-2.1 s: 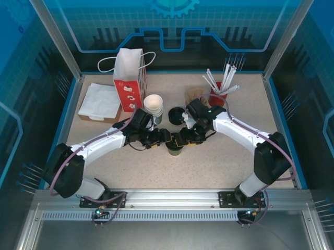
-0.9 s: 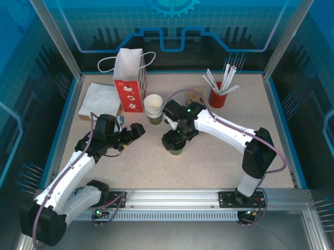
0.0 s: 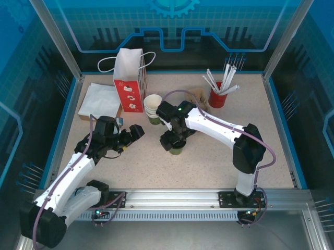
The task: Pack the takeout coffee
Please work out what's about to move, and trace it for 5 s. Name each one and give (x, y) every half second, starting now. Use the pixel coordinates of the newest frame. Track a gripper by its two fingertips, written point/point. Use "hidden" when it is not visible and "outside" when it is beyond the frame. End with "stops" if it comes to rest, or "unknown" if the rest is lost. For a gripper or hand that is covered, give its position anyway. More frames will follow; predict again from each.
green coffee cup with black lid: (176, 146) (176, 147) (176, 147) (176, 147) (185, 144) (209, 134) (233, 124) (237, 122) stops
robot's left gripper: (131, 142)/(143, 133) (131, 143)/(143, 133) (131, 143)/(144, 133) (131, 143)/(144, 133) (131, 143)/(144, 133) (131, 142)/(144, 133) (130, 142)/(143, 133) (130, 142)/(143, 133) (125, 135)/(139, 126) (107, 119)/(122, 109) (98, 89)/(113, 81)
robot's right gripper: (169, 147)/(185, 136) (169, 147)/(184, 136) (168, 148)/(183, 138) (168, 150)/(184, 139) (174, 153)/(188, 143) (211, 140)/(228, 138) (231, 122)/(248, 123) (229, 121)/(247, 122) (234, 114)/(254, 116) (206, 111)/(221, 111) (198, 121)/(213, 121)

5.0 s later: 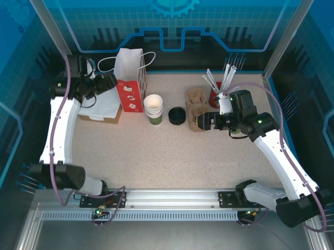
red and white paper bag: (130, 81) (130, 81) (130, 81) (127, 80) (115, 85) (127, 118) (143, 132) (148, 133) stops
brown pulp cup carrier: (198, 107) (198, 107) (198, 107) (198, 107) (198, 107) (198, 107) (198, 107) (198, 106) (200, 105) (207, 88) (202, 72)
robot's left gripper: (98, 89)/(113, 82) (105, 73)/(119, 69) (112, 75)/(117, 75) (112, 73)/(113, 73) (98, 88)/(98, 88) (109, 124)/(109, 124) (126, 133)/(126, 133) (131, 135)/(139, 132) (119, 126)/(131, 123) (130, 111)/(140, 109) (167, 94)/(175, 93)
robot's right gripper: (198, 121)/(213, 121) (199, 124)/(214, 124) (199, 126)/(215, 125) (200, 126)/(216, 125) (203, 126)/(220, 125) (202, 124)/(219, 123) (205, 120)/(219, 121) (206, 117)/(212, 117) (209, 115)/(209, 115) (218, 103)/(218, 103) (210, 95)/(210, 95)

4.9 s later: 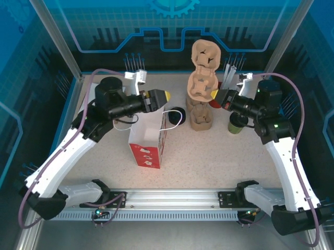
brown pulp cup carrier: (204, 71) (194, 74) (192, 75) (189, 88) (190, 95) (188, 96) (185, 95) (177, 95) (154, 104) (148, 113) (148, 114)
robot's left gripper: (162, 96)/(169, 95) (176, 89)/(182, 88) (179, 90)/(181, 90) (174, 103)/(174, 103) (177, 110)/(178, 110) (178, 110)/(178, 110) (172, 109)/(177, 111) (118, 107)/(128, 106) (128, 125)/(137, 122) (132, 129)/(136, 128) (133, 127)/(136, 126)
robot's right gripper: (213, 94)/(213, 94) (204, 97)/(204, 97) (201, 98)/(201, 98) (210, 101)/(223, 93) (195, 112)/(205, 87) (188, 106)/(193, 90) (187, 104)/(190, 95) (176, 100)/(178, 92) (150, 110)/(151, 103) (145, 117)/(147, 114) (143, 120)/(145, 118)

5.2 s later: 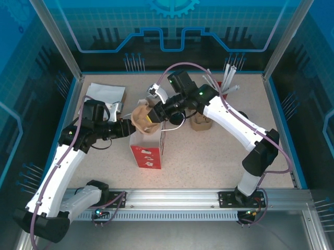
red and white paper bag: (148, 134) (150, 132) (151, 132) (152, 132) (153, 132) stops
brown pulp cup carrier: (148, 115) (152, 117) (153, 121) (154, 125) (156, 127) (157, 129) (158, 130) (158, 131) (158, 132) (159, 135) (161, 140)
robot's left gripper: (132, 128)/(136, 127) (131, 129)/(135, 128) (131, 129)/(135, 128) (134, 126)/(134, 126) (138, 126)/(138, 126) (139, 125)/(139, 125) (136, 126)/(136, 126) stops
robot's right gripper: (147, 119)/(150, 116) (153, 120)/(156, 116) (155, 124)/(158, 120) (156, 129)/(158, 124) (158, 132)/(160, 126) (158, 130)/(159, 125) (159, 133)/(160, 128) (161, 137)/(162, 131) (161, 138)/(162, 133) (163, 142)/(164, 137) (166, 146)/(167, 140)

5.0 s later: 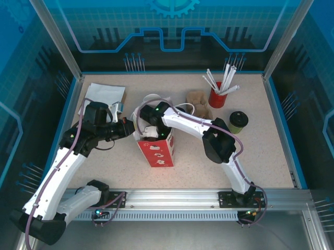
red and white paper bag: (155, 132) (155, 133) (155, 133) (156, 134) (157, 135) (157, 135) (157, 135) (157, 135) (156, 135) (157, 134) (164, 136)
robot's left gripper: (135, 127)/(135, 127) (136, 127)/(136, 127) (137, 128)/(137, 128) (138, 130)/(140, 130) (131, 127)/(142, 124) (119, 114)/(134, 112) (127, 104)/(142, 108) (142, 101)/(155, 108) (152, 105)/(153, 106) (144, 105)/(144, 105) (140, 114)/(146, 112)
robot's right gripper: (166, 146)/(167, 140) (168, 149)/(169, 142) (160, 143)/(163, 131) (156, 121)/(162, 107) (169, 102)/(182, 89) (194, 106)/(212, 97) (201, 113)/(220, 107) (202, 115)/(221, 109) (203, 116)/(222, 110) (203, 116)/(222, 111) (213, 116)/(233, 113)

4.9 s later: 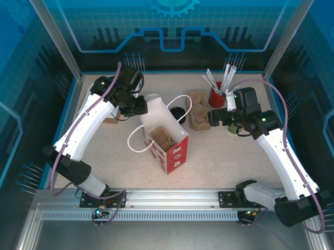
green coffee cup with black lid: (237, 122) (237, 122) (237, 122) (237, 122) (237, 122) (237, 123) (237, 123) (239, 119) (229, 111) (206, 109) (177, 116)
robot's left gripper: (140, 113)/(144, 112) (126, 110)/(142, 109) (113, 121)/(133, 119) (113, 121)/(133, 120) (113, 121)/(134, 120) (114, 122)/(134, 120) (115, 122)/(134, 121) (117, 122)/(136, 121) (123, 122)/(141, 119) (132, 117)/(147, 114) (135, 116)/(148, 113)
robot's right gripper: (212, 116)/(232, 112) (228, 120)/(249, 120) (231, 124)/(251, 125) (230, 124)/(249, 125) (230, 122)/(249, 123) (229, 121)/(247, 121) (230, 121)/(245, 121) (233, 118)/(249, 119) (225, 110)/(243, 108) (205, 107)/(223, 101) (170, 120)/(186, 111)

